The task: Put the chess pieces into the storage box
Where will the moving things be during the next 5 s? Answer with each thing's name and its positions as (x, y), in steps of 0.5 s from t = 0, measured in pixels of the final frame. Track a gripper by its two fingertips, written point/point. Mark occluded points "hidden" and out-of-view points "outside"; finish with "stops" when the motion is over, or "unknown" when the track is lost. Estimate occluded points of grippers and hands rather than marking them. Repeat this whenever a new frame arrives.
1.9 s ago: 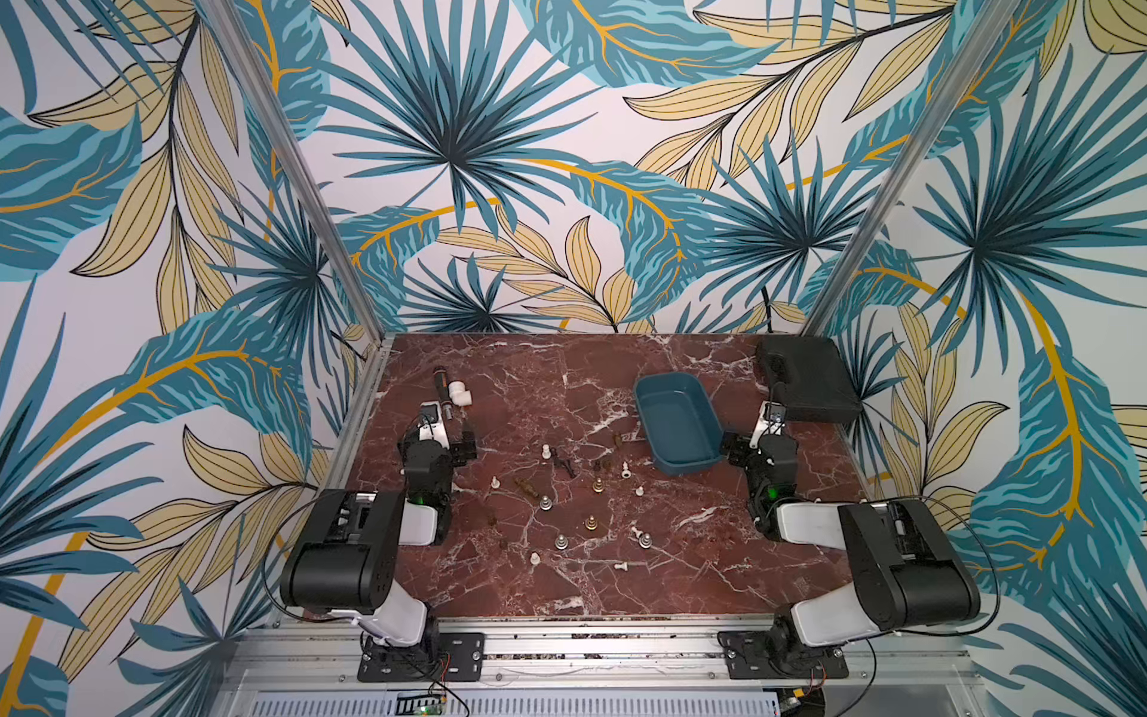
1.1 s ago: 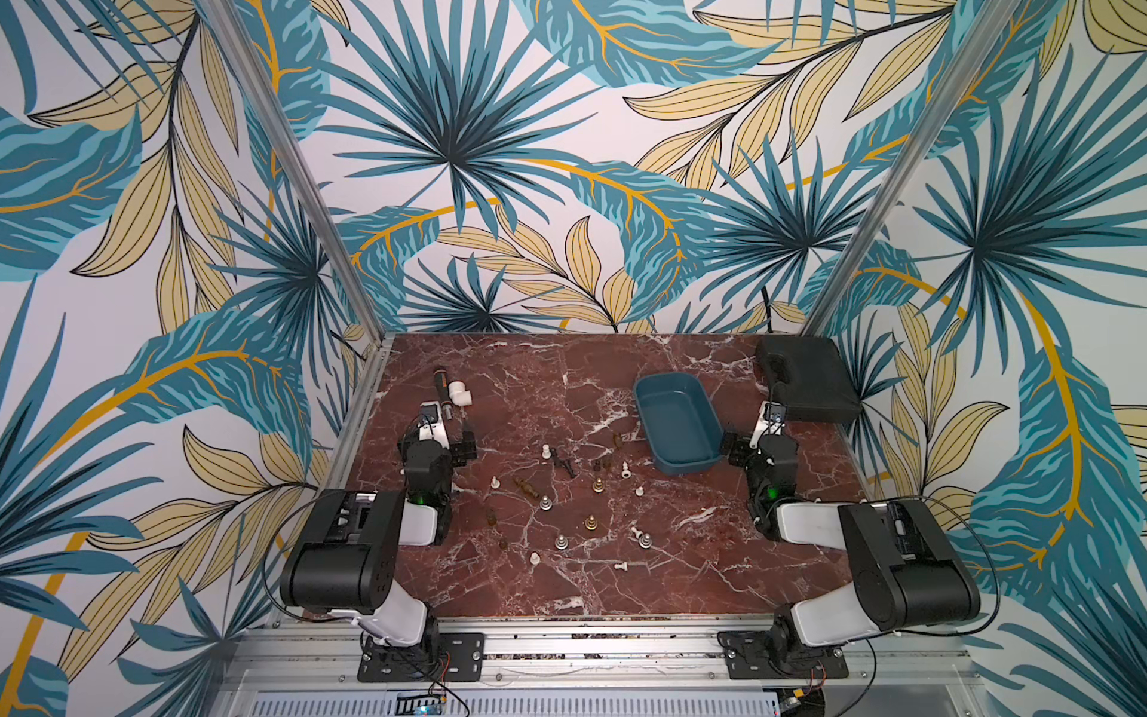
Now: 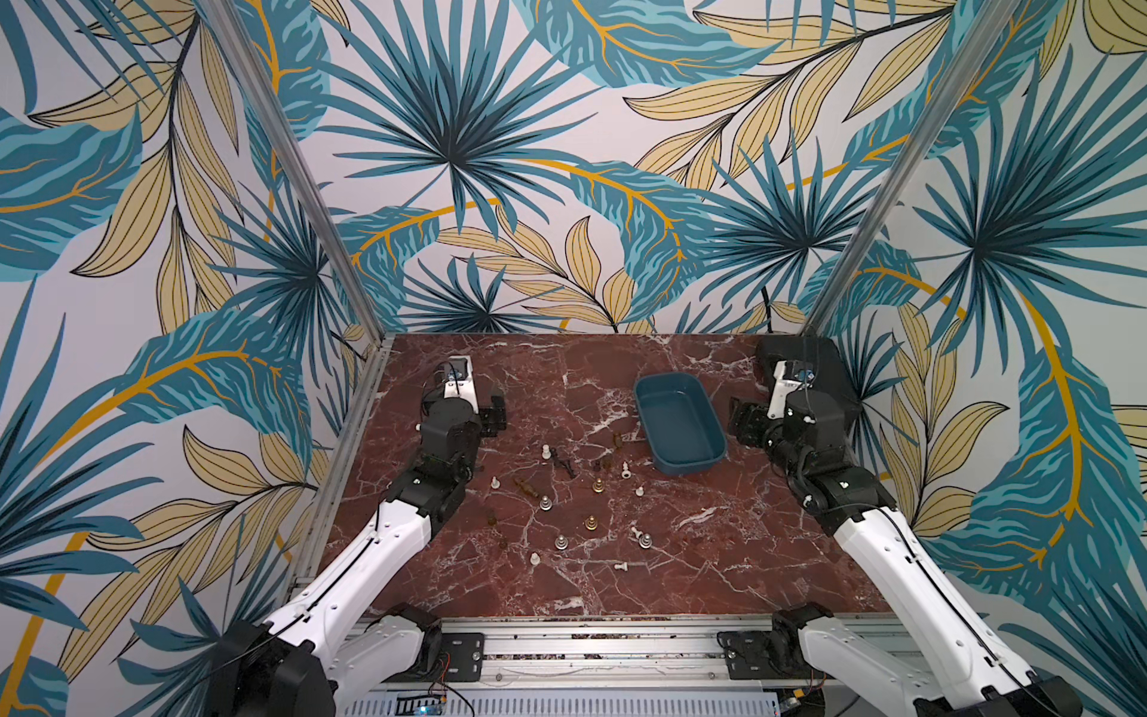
silver chess piece: (643, 540) (643, 540) (643, 540) (643, 540) hidden hidden hidden hidden (681, 430) (695, 428) (695, 428)
left gripper: (437, 405)/(496, 402) (509, 430)/(541, 441) (520, 448)/(551, 459) (527, 459)/(557, 470) (527, 459)/(557, 470) (527, 459)/(557, 470) (531, 461)/(560, 472) (541, 466)/(568, 479) (543, 468)/(570, 480) (547, 468)/(572, 480) (570, 477)/(593, 489)
right gripper: (735, 405)/(789, 412) (708, 480)/(715, 455) (690, 506)/(693, 480) (664, 533)/(661, 509) (644, 546)/(640, 529) (647, 544)/(643, 533) (659, 511)/(659, 503) (676, 432)/(685, 428) (677, 427)/(686, 425) (690, 421)/(710, 418) (713, 409)/(720, 385)

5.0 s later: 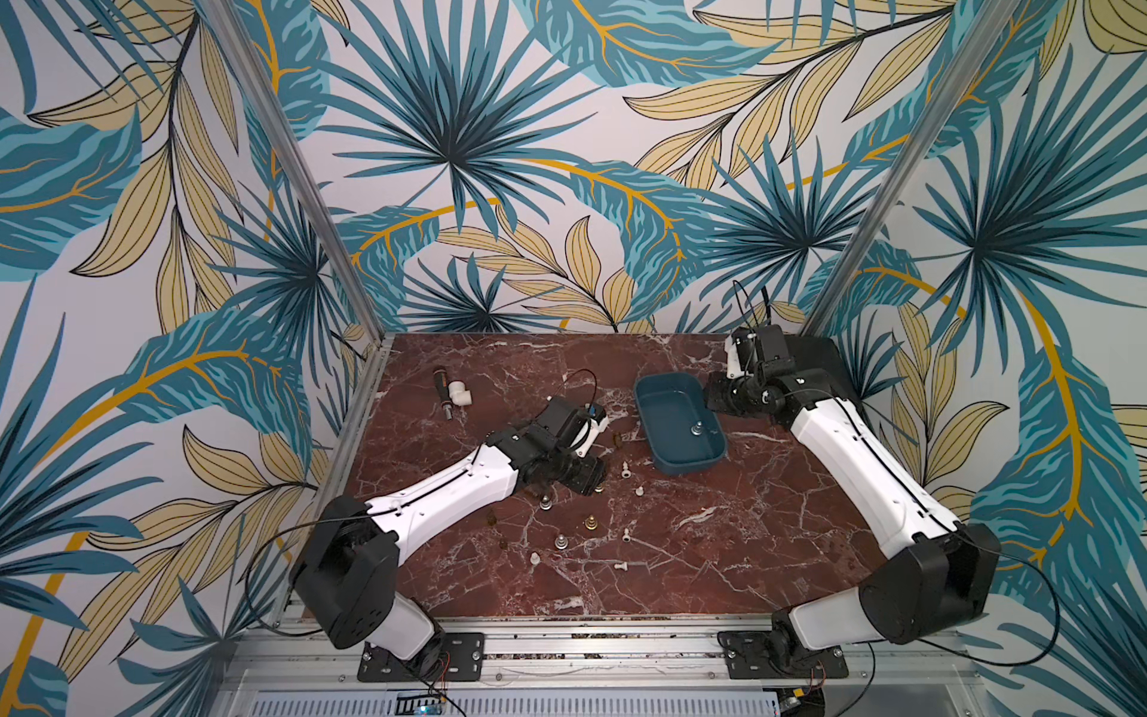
small gold chess pawn: (599, 484) hidden hidden (613, 486) (625, 501) (616, 508) (594, 505) (588, 504) hidden hidden hidden
left gripper: (570, 477)/(593, 489) (582, 480)/(604, 491) (588, 480)/(608, 489) (595, 479)/(608, 484) (603, 476)/(621, 484) (608, 479)/(628, 490) (598, 469)/(619, 477) (581, 470)/(602, 479) (574, 498)/(597, 507) (576, 509)/(598, 516) (583, 509)/(594, 513)

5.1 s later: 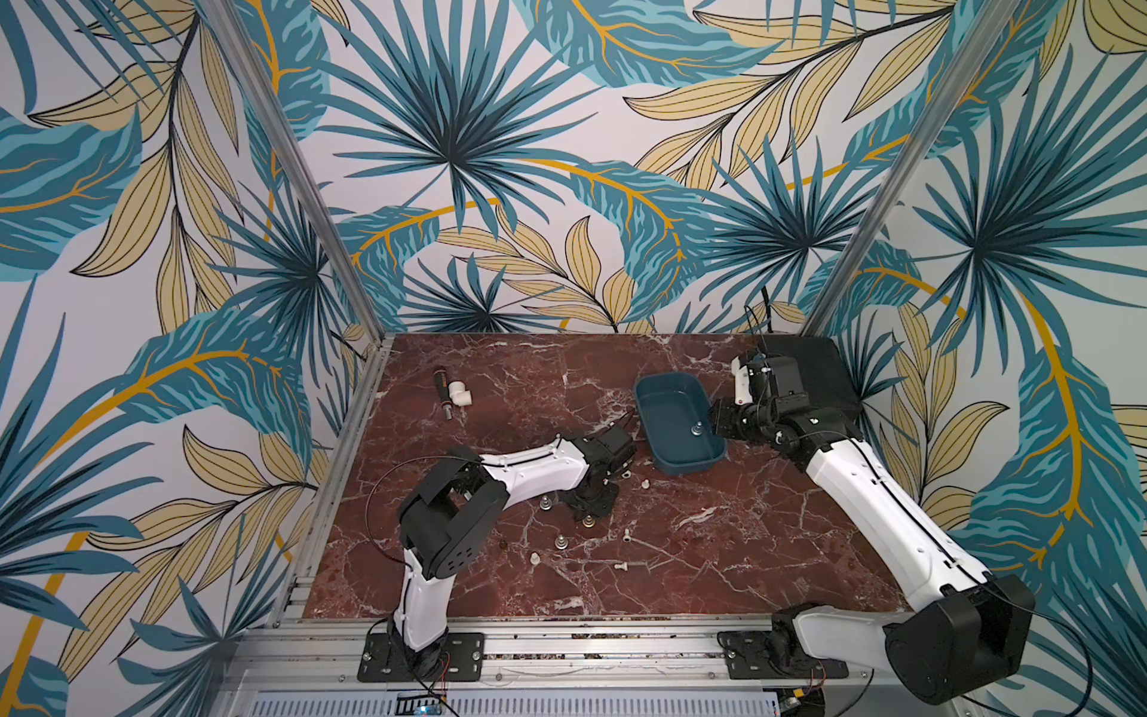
left gripper: (584, 509)/(593, 513) (586, 504)/(595, 507) (612, 481)/(624, 486) (638, 458)/(653, 465) (623, 441)/(642, 448) (545, 432)/(572, 439) (504, 436)/(531, 440) (485, 437)/(512, 441) (484, 437)/(510, 441) (485, 439)/(512, 443) (501, 448)/(527, 452)
right gripper: (717, 428)/(722, 403) (717, 428)/(722, 403) (723, 434)/(728, 408) (729, 439)/(735, 413) (709, 457)/(712, 431) (649, 491)/(645, 470) (608, 507)/(603, 486) (588, 519)/(583, 503) (589, 524)/(584, 513) (596, 507)/(594, 499) (634, 436)/(641, 431)

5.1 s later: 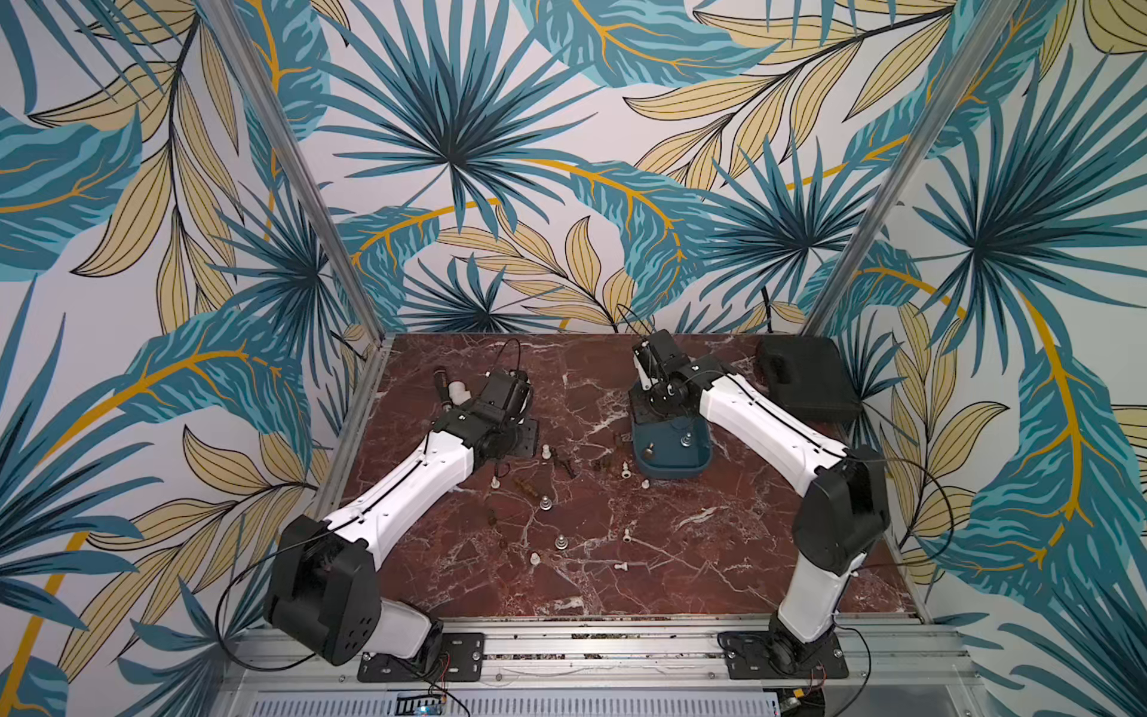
white chess piece: (547, 452) hidden hidden hidden hidden hidden (545, 452) hidden hidden hidden (676, 448)
left gripper: (504, 450)/(530, 454) (527, 454)/(552, 459) (531, 453)/(554, 458) (534, 452)/(556, 457) (537, 452)/(556, 457) (541, 451)/(552, 455) (552, 441)/(563, 445) (608, 416)/(618, 419) (654, 434)/(663, 439) (657, 446)/(671, 453) (626, 432)/(645, 441)
right gripper: (642, 421)/(651, 418) (656, 419)/(670, 418) (667, 419)/(676, 409) (678, 419)/(682, 400) (681, 421)/(683, 398) (683, 421)/(685, 398) (686, 421)/(688, 397) (706, 421)/(708, 394) (725, 425)/(727, 394) (728, 426)/(730, 394) (705, 440)/(706, 409)

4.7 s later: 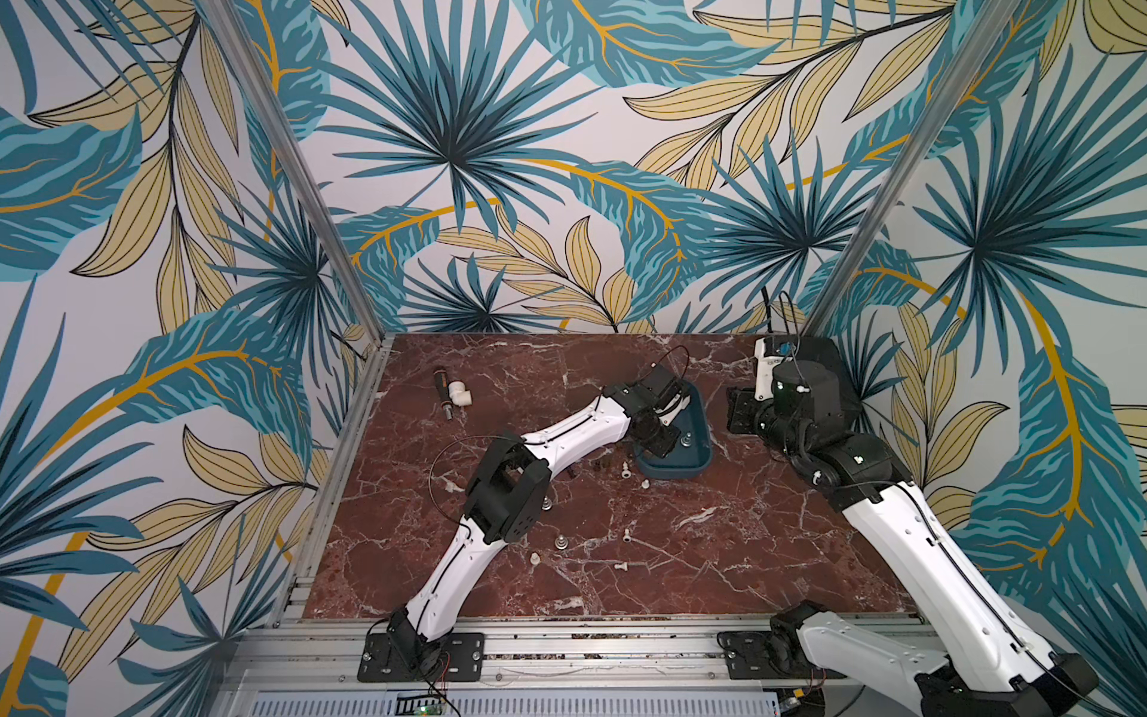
small white chess pawn: (645, 484) (645, 484) hidden hidden hidden hidden hidden hidden hidden (640, 432) (640, 432)
left gripper: (656, 446)/(672, 455) (606, 423)/(627, 432) (566, 429)/(587, 438) (550, 432)/(572, 441) (550, 432)/(572, 441) (551, 433)/(572, 442) (554, 437)/(576, 446) (562, 444)/(584, 453) (571, 449)/(593, 458) (579, 453)/(600, 462) (592, 457)/(613, 466)
right gripper: (731, 427)/(733, 394) (688, 448)/(688, 420) (661, 489)/(657, 466) (647, 501)/(643, 481) (640, 495)/(638, 477) (641, 489)/(639, 479) (644, 479)/(642, 470) (650, 438)/(648, 429) (642, 430)/(643, 419) (653, 415)/(655, 399) (685, 416)/(687, 395)

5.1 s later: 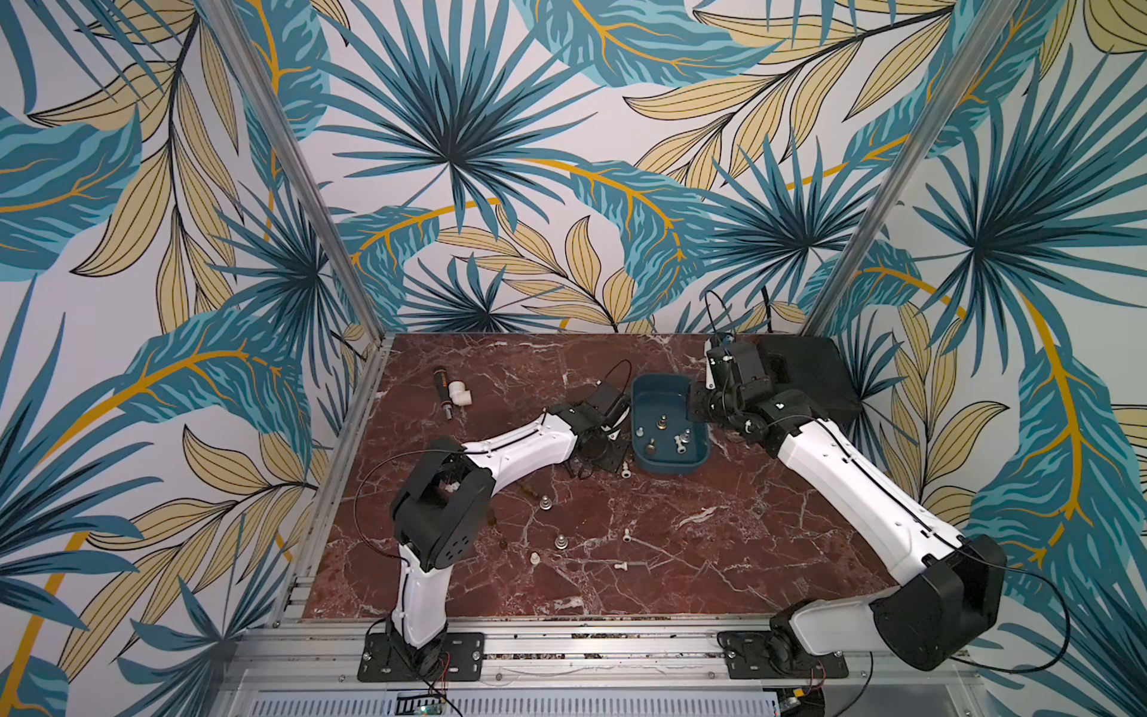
left gripper: (597, 459)/(617, 468) (602, 452)/(622, 459) (607, 449)/(619, 454) (608, 445)/(617, 449) (608, 420)/(617, 423) (635, 421)/(644, 424) (648, 429)/(657, 433) (644, 433)/(658, 439) (624, 418)/(643, 426) (576, 421)/(597, 429) (551, 432)/(572, 439)
right gripper: (695, 418)/(697, 396) (706, 419)/(708, 396) (706, 419)/(708, 396) (706, 419)/(708, 396) (710, 421)/(712, 395) (723, 429)/(726, 401) (728, 432)/(731, 403) (728, 432)/(731, 403) (705, 454)/(705, 426) (661, 498)/(657, 474) (631, 534)/(626, 515)

